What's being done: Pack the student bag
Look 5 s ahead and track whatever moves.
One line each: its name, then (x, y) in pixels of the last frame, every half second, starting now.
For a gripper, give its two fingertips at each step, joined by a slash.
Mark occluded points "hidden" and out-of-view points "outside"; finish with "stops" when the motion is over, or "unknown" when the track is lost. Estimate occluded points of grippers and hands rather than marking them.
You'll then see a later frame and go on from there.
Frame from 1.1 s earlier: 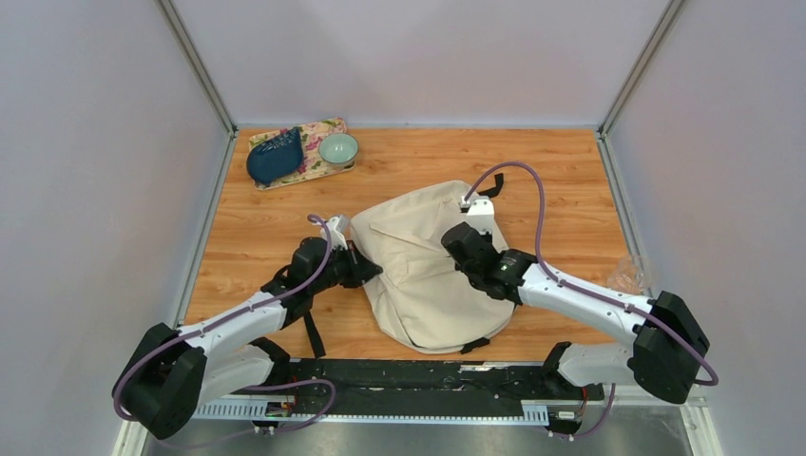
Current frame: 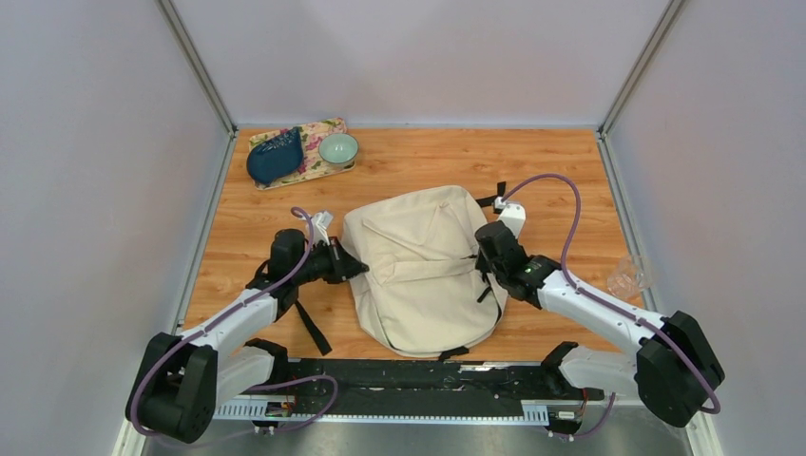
robot's left gripper: (366, 266)/(366, 266) (349, 260)/(365, 260) (393, 258)/(409, 277) (404, 259)/(417, 280) (408, 274)/(408, 274) (378, 258)/(396, 273) (325, 256)/(351, 258) (345, 268)/(366, 266) (356, 253)/(377, 251) (340, 222)/(364, 219) (322, 243)/(348, 238)
robot's right gripper: (484, 251)/(484, 251) (485, 254)/(485, 254) (483, 255)/(483, 255) (481, 254)/(481, 254) (483, 255)/(483, 255) (476, 251)/(501, 257) (485, 263)/(511, 273) (466, 278)/(488, 289) (458, 265)/(481, 275) (488, 201)/(519, 214) (492, 226)/(524, 236)

